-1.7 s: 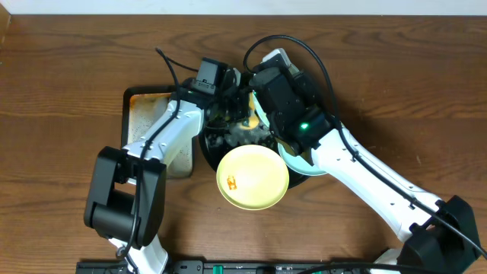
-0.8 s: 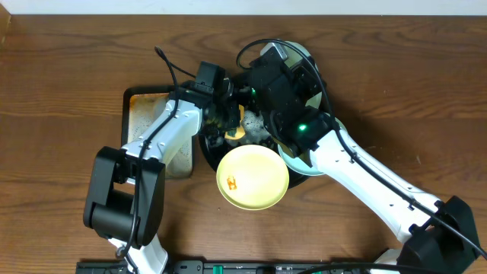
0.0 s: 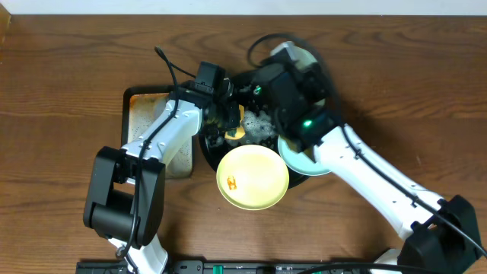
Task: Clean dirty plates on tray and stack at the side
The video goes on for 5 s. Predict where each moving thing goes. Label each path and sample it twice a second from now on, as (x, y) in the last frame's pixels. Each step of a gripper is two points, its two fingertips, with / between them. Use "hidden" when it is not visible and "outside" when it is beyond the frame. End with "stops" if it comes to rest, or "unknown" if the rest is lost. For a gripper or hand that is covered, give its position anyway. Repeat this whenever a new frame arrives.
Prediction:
pale green plate: (301, 80) (351, 83) (401, 87) (395, 110) stops
yellow and green sponge: (235, 123) (235, 123) (235, 123) (235, 123) (234, 127) (175, 114) (157, 142) (158, 142) (161, 143) (163, 145) (166, 147)
robot's left gripper: (233, 123)/(237, 123) (233, 123)/(237, 122) (233, 122)/(237, 122) (233, 122)/(238, 122) (230, 126)/(240, 125) (164, 111)/(170, 110) (145, 128)/(165, 126) (145, 131)/(158, 129) (151, 145)/(163, 141) (160, 146)/(164, 144) (147, 137)/(164, 132)
robot's right gripper: (320, 68)/(320, 68) (364, 71)/(364, 71) (441, 96)/(441, 96) (428, 111)/(439, 119) (419, 75)/(443, 90) (370, 95)/(395, 104) stops

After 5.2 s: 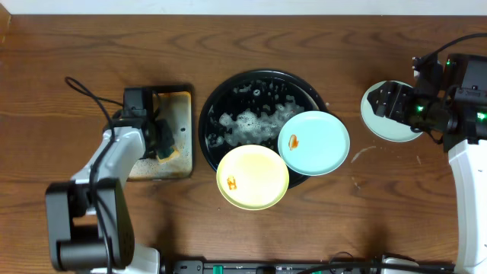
light blue plate: (314, 143) (314, 143) (314, 143) (314, 143) (314, 143) (314, 143) (311, 133) (298, 116) (281, 120) (280, 125) (281, 125)
yellow and green sponge: (167, 148) (168, 147) (168, 143) (167, 132) (170, 132) (170, 132) (170, 132) (174, 126) (189, 118) (221, 112) (244, 115)
robot's left gripper: (150, 142)/(165, 137) (161, 141)/(162, 140) (160, 128)/(162, 127) (163, 125)/(165, 125) (164, 125)/(166, 125) (164, 125)/(166, 125) (164, 125)/(166, 125) (167, 122)/(169, 122) (181, 113)/(183, 113) (225, 104)/(227, 104) (242, 100)/(244, 100)
robot's right gripper: (369, 96)/(395, 105) (369, 96)/(395, 105) (355, 100)/(382, 106) (333, 120)/(351, 123) (342, 143)/(354, 146) (342, 157)/(350, 159) (345, 144)/(345, 144) (334, 107)/(334, 107) (310, 119)/(310, 119) stops

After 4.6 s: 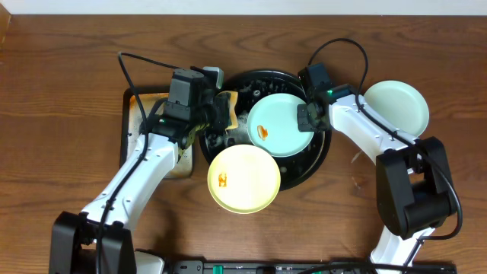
light blue plate: (281, 125) (281, 125) (281, 125) (282, 125) (282, 126) (281, 125) (278, 124) (273, 123) (271, 123) stops
yellow and green sponge: (228, 110) (248, 116) (269, 123) (273, 127) (271, 129) (265, 129) (257, 127) (253, 126) (251, 126) (244, 118) (232, 110)
robot's left gripper: (225, 103)/(227, 103) (249, 106)/(251, 106) (266, 116)/(268, 116) (271, 122)/(273, 122) (267, 123)/(268, 123) (258, 122)/(259, 122) (249, 119)/(250, 120) (245, 118)/(247, 118) (243, 118)/(245, 118) (243, 111)/(244, 111) (226, 102)/(228, 102)
robot's right gripper: (313, 122)/(313, 122) (313, 120)/(313, 120) (313, 121)/(313, 121) (314, 121)/(314, 121) (315, 121)/(315, 121) (314, 120)/(314, 120) (315, 121)/(315, 121) (296, 118)/(309, 117) (298, 118)/(298, 118) stops

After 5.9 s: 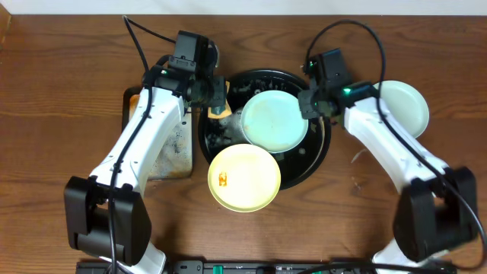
light blue plate: (274, 121) (274, 121) (278, 116) (293, 100) (302, 91) (306, 84) (307, 83) stops
robot's right gripper: (305, 104)/(314, 103) (303, 117)/(305, 117) (308, 113)/(308, 113) (330, 79)/(330, 79) (318, 71)/(318, 71) (319, 67)/(319, 67) (322, 68)/(322, 68) stops

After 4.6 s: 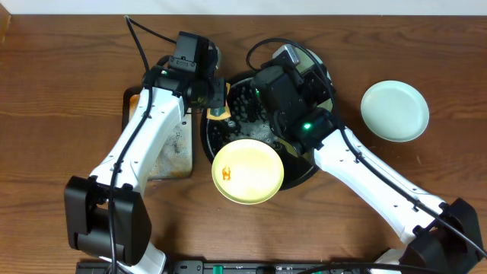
light blue plate: (307, 83) (312, 83) (315, 86) (323, 93) (373, 93) (392, 109) stops
yellow plate: (248, 172) (248, 172) (248, 172) (248, 172) (248, 172) (248, 172) (248, 172) (248, 172) (250, 168) (252, 162) (259, 149)
robot's right gripper: (323, 68)/(323, 68) (324, 69)/(324, 69) (328, 71)/(328, 71) (332, 79)/(332, 79) (410, 91)/(410, 91) (432, 117)/(432, 117) (419, 98)/(431, 106) (314, 132)/(326, 133) (274, 174)/(286, 173) (282, 168)/(282, 168) (293, 134)/(293, 134)

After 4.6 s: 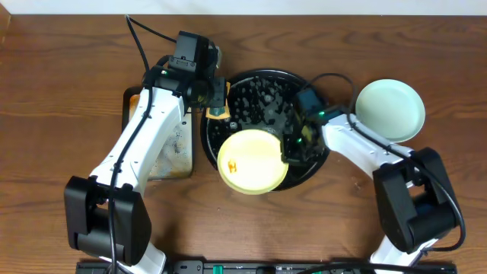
yellow plate: (253, 161) (261, 147) (269, 132) (269, 132) (269, 132) (269, 132) (269, 132) (269, 132) stops
yellow and green sponge: (218, 103) (217, 105) (216, 107) (184, 123) (165, 134) (165, 132) (179, 126) (217, 121) (253, 130) (263, 137) (263, 139)
robot's left gripper: (216, 94)/(220, 94) (216, 94)/(220, 94) (213, 99)/(217, 99) (154, 112)/(158, 110) (162, 129)/(164, 129) (162, 129)/(164, 129) (167, 114)/(169, 114) (214, 113)/(216, 112) (253, 122)/(255, 122) (265, 134)/(267, 134) (256, 134)/(258, 134)
robot's right gripper: (285, 160)/(285, 160) (296, 133)/(296, 133) (297, 118)/(312, 118) (303, 118)/(322, 119) (304, 123)/(323, 123) (304, 123)/(323, 123) (307, 125)/(308, 125) (296, 129)/(296, 129) stops

